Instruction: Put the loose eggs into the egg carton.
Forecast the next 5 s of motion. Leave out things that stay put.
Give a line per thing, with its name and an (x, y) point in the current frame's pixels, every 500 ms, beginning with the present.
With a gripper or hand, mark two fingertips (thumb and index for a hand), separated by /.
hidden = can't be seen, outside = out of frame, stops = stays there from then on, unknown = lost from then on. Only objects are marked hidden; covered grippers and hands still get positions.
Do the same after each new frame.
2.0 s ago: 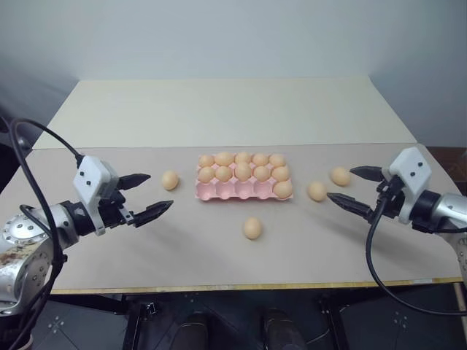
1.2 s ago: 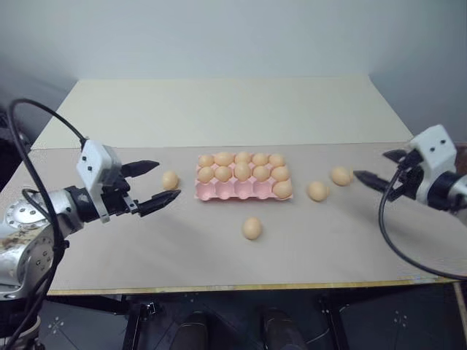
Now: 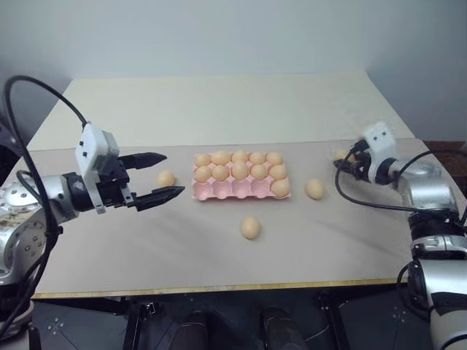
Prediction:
brown egg: (342, 158) (262, 181) (261, 187) (261, 187) (261, 187) (261, 187) (259, 186) hidden (260, 187) stops
brown egg: (314, 190) hidden hidden (314, 190) (316, 189) (322, 186) (314, 165) (252, 176) (239, 185) stops
left gripper: (167, 157)/(185, 187) (163, 152)/(178, 183) (163, 152)/(178, 183) (140, 176)/(156, 206) (142, 175)/(158, 206) (151, 167)/(167, 198) (153, 160)/(168, 192) (153, 158)/(167, 190) (154, 168)/(168, 200) (142, 184)/(153, 217) (151, 186)/(160, 218)
right gripper: (350, 150)/(333, 162) (269, 172)/(253, 185) (275, 162)/(252, 181) (344, 180)/(323, 206) (342, 178)/(322, 201) (325, 174)/(307, 190) (315, 155)/(297, 167) (253, 164)/(239, 176) (255, 148)/(232, 168) (316, 178)/(297, 205) (287, 208)/(272, 237)

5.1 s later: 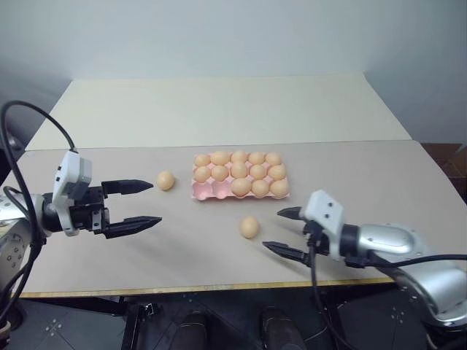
brown egg: (250, 227) (239, 224) (227, 219) (215, 214) (205, 211) (205, 213) (209, 215) (213, 200) (224, 176) (226, 187) (227, 187)
left gripper: (154, 185)/(163, 218) (154, 190)/(162, 222) (153, 193)/(161, 226) (149, 194)/(159, 225) (145, 195)/(158, 223) (171, 199)/(184, 221) (200, 205)/(211, 220) (215, 192)/(226, 204) (224, 163)/(237, 178) (206, 158)/(225, 182) (138, 160)/(160, 187)
right gripper: (277, 213)/(262, 243) (262, 213)/(250, 234) (250, 217)/(243, 228) (278, 202)/(267, 223) (309, 186)/(295, 216) (322, 181)/(306, 214) (324, 178)/(305, 210) stops

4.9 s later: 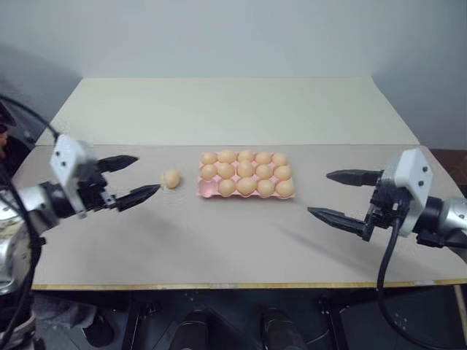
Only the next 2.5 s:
brown egg: (171, 179) (173, 178) (170, 179) (174, 178) (178, 173) (201, 183)
left gripper: (139, 158)/(161, 186) (134, 167)/(157, 192) (163, 167)/(185, 176) (172, 171)/(186, 179) (175, 165)/(192, 177) (196, 167)/(214, 186)
right gripper: (325, 175)/(306, 209) (327, 176)/(309, 209) (328, 168)/(309, 201) (331, 169)/(312, 202) (334, 170)/(312, 203) (337, 168)/(314, 202)
human hand: (6, 139)/(2, 156) (21, 139)/(14, 152) (12, 141)/(6, 156) (13, 140)/(7, 155) (18, 139)/(11, 155) (14, 142)/(6, 159)

